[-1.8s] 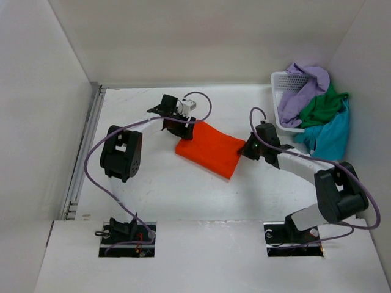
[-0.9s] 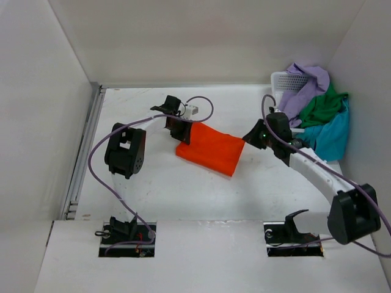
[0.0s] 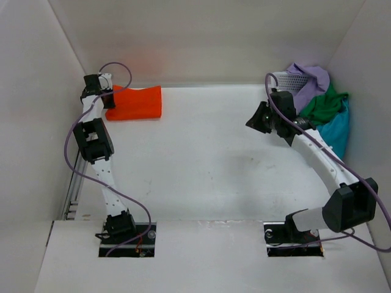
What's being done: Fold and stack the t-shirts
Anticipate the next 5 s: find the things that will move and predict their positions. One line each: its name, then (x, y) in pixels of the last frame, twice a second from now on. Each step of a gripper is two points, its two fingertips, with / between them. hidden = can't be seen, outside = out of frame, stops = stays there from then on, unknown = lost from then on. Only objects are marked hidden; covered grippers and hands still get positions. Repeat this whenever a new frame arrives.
orange t-shirt: (134, 103) (123, 98) (119, 98) stops
green t-shirt: (322, 108) (322, 108) (322, 108) (320, 107) (315, 103) (300, 79) (226, 136) (220, 145) (222, 145) (222, 145) (218, 140)
robot's left gripper: (114, 105)/(114, 105) (98, 95)/(98, 95) (80, 95)/(94, 96) (80, 73)/(97, 76) (107, 99)/(122, 103) (114, 99)/(130, 104) (105, 95)/(123, 99) (103, 96)/(121, 100) (136, 134)/(149, 140) (164, 168)/(174, 174) (179, 172)/(179, 172)
robot's right gripper: (247, 123)/(249, 124) (243, 122)/(245, 123) (278, 101)/(290, 107) (303, 97)/(316, 105) (316, 107)/(316, 107) (329, 50)/(329, 50) (301, 7)/(301, 7) (244, 63)/(258, 66) (208, 150)/(224, 150) (210, 168)/(220, 169) (218, 167)/(218, 167)

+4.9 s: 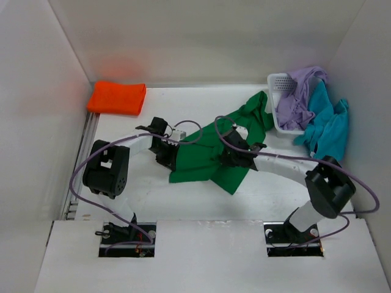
green t-shirt: (222, 145) (200, 111) (194, 127) (200, 103) (205, 94) (204, 131) (203, 127) (202, 123) (202, 122) (202, 122) (199, 133)
robot's left gripper: (174, 170)/(174, 170) (147, 74)/(147, 74) (128, 115)/(128, 115) (132, 62)/(132, 62) (123, 64)/(123, 64) (142, 155)/(142, 155) (139, 155)/(140, 155) (143, 126)/(143, 126) (134, 116)/(142, 124) (124, 126)/(134, 131) (138, 138)/(139, 138)
robot's right gripper: (223, 160)/(223, 160) (257, 83)/(257, 83) (274, 138)/(274, 138) (262, 64)/(262, 64) (286, 66)/(286, 66) (256, 168)/(256, 168) (258, 156)/(258, 156) (255, 119)/(255, 119) (251, 110)/(255, 111) (251, 131)/(262, 135) (257, 148)/(258, 148)

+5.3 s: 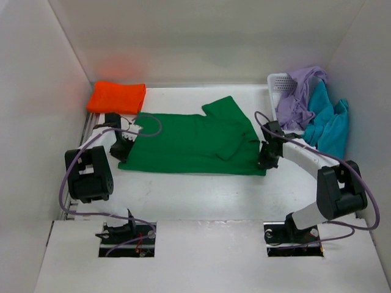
green t-shirt: (197, 142) (196, 152) (195, 153) (195, 153) (195, 153) (195, 153) (195, 153) (195, 153) (195, 153) (195, 153) (195, 156)
robot's left gripper: (124, 162)/(124, 162) (99, 154)/(108, 160) (217, 149)/(218, 160) (225, 168)/(225, 172) (223, 161)/(223, 161) (206, 143)/(210, 151) (128, 106)/(138, 108) (119, 128)/(130, 128) (102, 146)/(113, 146) (121, 171)/(129, 171) (124, 177)/(124, 177)
robot's right gripper: (261, 168)/(261, 168) (263, 180)/(271, 183) (259, 166)/(263, 169) (259, 170)/(263, 173) (257, 173)/(262, 176) (256, 171)/(261, 174) (230, 95)/(241, 98) (228, 105)/(239, 108) (254, 120)/(268, 125) (250, 178)/(263, 185) (256, 185)/(256, 185)

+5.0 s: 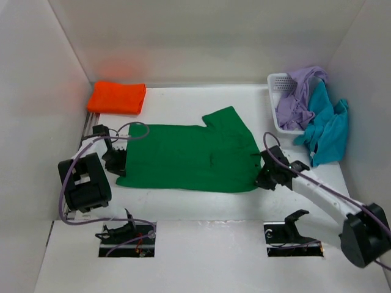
green t-shirt: (195, 156) (194, 177) (194, 178) (194, 178) (194, 178) (194, 179) (193, 180) (192, 182) (192, 182) (192, 185) (191, 189)
robot's left gripper: (124, 176)/(124, 176) (117, 197)/(121, 197) (95, 152)/(107, 153) (120, 141)/(129, 140) (126, 138)/(135, 138) (137, 141)/(137, 141) (132, 138)/(132, 138) (123, 141)/(134, 143) (130, 143)/(137, 143) (132, 150)/(132, 150) (130, 168)/(130, 168)
robot's right gripper: (256, 184)/(256, 184) (255, 208)/(261, 211) (243, 147)/(254, 152) (230, 126)/(242, 127) (233, 130)/(233, 130) (235, 127)/(235, 127) (240, 143)/(240, 143) (239, 158)/(239, 158) (233, 156)/(233, 156) (245, 167)/(245, 167) (250, 190)/(250, 190)

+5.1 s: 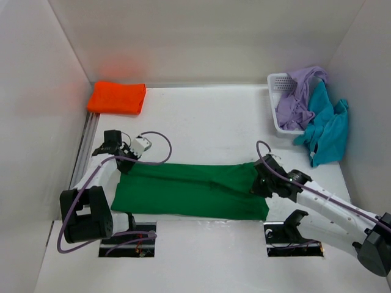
robot's left gripper: (129, 168)/(129, 168) (121, 169)/(127, 175) (117, 169)/(124, 176) (130, 154)/(137, 162) (177, 164)/(178, 176) (213, 188)/(210, 200) (216, 200)/(213, 209) (215, 204)/(214, 206) (214, 200)/(212, 205) (213, 200)/(213, 201) (211, 195)/(211, 195)
robot's right gripper: (250, 191)/(250, 191) (239, 183)/(245, 184) (217, 170)/(226, 171) (215, 183)/(216, 183) (221, 199)/(227, 200) (244, 183)/(251, 187) (242, 179)/(249, 183) (240, 188)/(245, 190) (242, 203)/(247, 206) (245, 207)/(248, 208) (246, 207)/(246, 207)

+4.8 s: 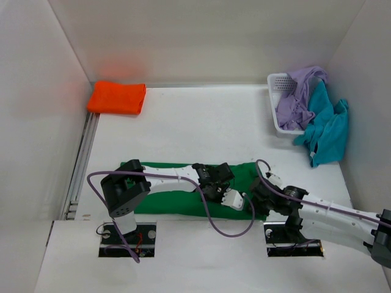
green t-shirt: (191, 190) (191, 191) (191, 191) (191, 191) (191, 191) (189, 184) (188, 168) (187, 153) (188, 151) (190, 148) (192, 145)
robot's left gripper: (213, 200)/(213, 200) (210, 193)/(210, 193) (208, 192)/(206, 201) (177, 155)/(180, 166) (124, 153)/(132, 161) (113, 156)/(122, 162) (108, 158)/(119, 163) (125, 157)/(135, 163) (129, 159)/(139, 163) (155, 161)/(162, 166) (156, 162)/(163, 167)
robot's right gripper: (247, 208)/(247, 209) (242, 210)/(242, 210) (243, 215)/(248, 217) (260, 177)/(270, 182) (252, 167)/(264, 170) (249, 162)/(249, 162) (220, 93)/(231, 94) (243, 116)/(254, 119) (238, 121)/(238, 121) (227, 94)/(234, 98) (211, 154)/(222, 156)

